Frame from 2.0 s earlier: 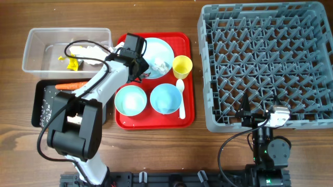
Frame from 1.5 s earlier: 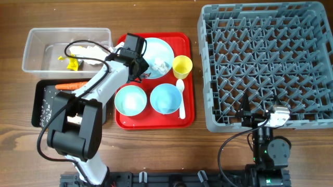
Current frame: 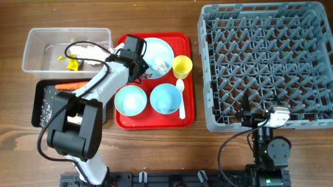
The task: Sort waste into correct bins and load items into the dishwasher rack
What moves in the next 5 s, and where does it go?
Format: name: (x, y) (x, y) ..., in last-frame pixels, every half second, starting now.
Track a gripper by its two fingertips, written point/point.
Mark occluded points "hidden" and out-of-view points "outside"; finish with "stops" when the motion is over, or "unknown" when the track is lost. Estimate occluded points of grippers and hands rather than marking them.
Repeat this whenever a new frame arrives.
red candy wrapper: (145, 76) (120, 61) (96, 47) (61, 60) (50, 68) (50, 68) (50, 68) (50, 68) (50, 68) hidden hidden
robot's left gripper: (136, 70)/(138, 69) (136, 65)/(136, 65) (83, 46)/(83, 46) (48, 62)/(49, 60) (44, 62)/(53, 45) (113, 42)/(127, 32) (148, 58)/(163, 52) (153, 65)/(161, 62) (157, 63)/(157, 63) (125, 36)/(125, 36) (71, 44)/(71, 44)

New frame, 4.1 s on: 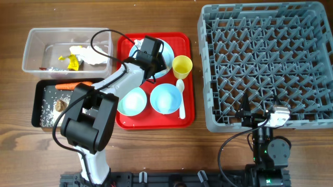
small crumpled white tissue: (162, 66) hidden hidden hidden hidden hidden (84, 66) stops
robot's left gripper: (157, 63)/(157, 63) (108, 31)/(108, 31) (70, 47)/(70, 47) (60, 54)/(74, 39) (78, 54)/(97, 38) (130, 60)/(153, 52) (147, 65)/(171, 60) stops

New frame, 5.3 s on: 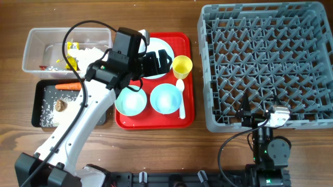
yellow cup: (182, 66) (182, 66) (182, 66) (182, 66) (182, 66) (182, 66) (182, 66) (182, 66) (180, 65) (174, 57) (163, 46)
robot's left gripper: (147, 65)/(171, 60) (147, 65)/(171, 60) (147, 65)/(170, 60) (147, 65)/(171, 60) (146, 65)/(170, 60) (144, 50)/(168, 43) (163, 56)/(183, 52) (167, 66)/(178, 64) (172, 65)/(172, 65) (161, 43)/(161, 43) (144, 38)/(144, 38)

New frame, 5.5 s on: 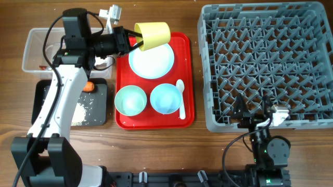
yellow cup: (152, 35) (152, 35) (153, 35) (162, 36) (180, 41) (183, 46) (185, 50) (186, 52) (186, 53) stops
robot's left gripper: (148, 38)/(148, 38) (148, 38)/(148, 38) (148, 38)/(148, 38) (160, 38)/(160, 38) (174, 42)/(174, 42) (177, 47)/(177, 47) (180, 51)/(180, 51) (180, 52)/(180, 52) stops
robot's right gripper: (238, 94)/(262, 95) (222, 94)/(242, 82) (202, 54)/(208, 44) (200, 56)/(197, 45) (201, 62)/(197, 45) (198, 65)/(193, 44) (193, 67)/(188, 43) (188, 70)/(183, 47) (187, 69)/(182, 48) (185, 65)/(181, 47) (184, 65)/(181, 47)

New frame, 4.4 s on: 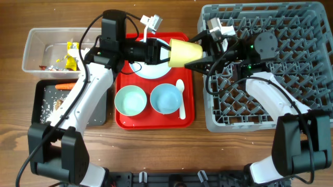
yellow cup: (185, 54) (183, 53) (183, 53) (164, 55) (130, 121) (122, 143) (125, 151) (125, 151) (125, 151) (124, 149) (124, 147)
robot's left gripper: (180, 55)/(180, 55) (180, 54)/(181, 54) (177, 53)/(178, 53) (171, 47)/(171, 47) (157, 46)/(157, 46) (138, 61)/(138, 61) (123, 76)/(123, 76) (118, 91)/(121, 90) (127, 111)/(132, 110) (126, 137)/(137, 135) (122, 147)/(130, 145)
robot's right gripper: (185, 65)/(181, 48) (184, 65)/(181, 47) (184, 64)/(181, 47) (191, 61)/(188, 45) (197, 54)/(195, 49) (198, 58)/(195, 53) (205, 48)/(205, 48) (228, 21)/(241, 29) (222, 45)/(250, 47) (217, 62)/(242, 63) (216, 65)/(241, 65)

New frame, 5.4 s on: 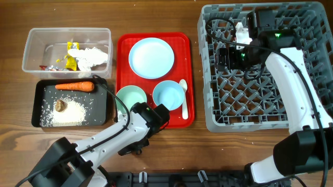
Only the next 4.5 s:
yellow cup: hidden (119, 133) (119, 132) hidden (118, 125) (117, 126) stops
light blue plate: (151, 58) (151, 58) (152, 58) (153, 55) (156, 52) stops
green bowl: (131, 100) (131, 100) (130, 100) (129, 96) (127, 91) stops
robot's left gripper: (123, 148)/(124, 148) (118, 148)/(123, 147) (117, 141)/(125, 139) (118, 138)/(124, 137) (122, 137)/(122, 137) (120, 137)/(121, 136) (118, 131)/(129, 131) (117, 123)/(127, 126) (121, 125)/(130, 129) (121, 125)/(128, 130)

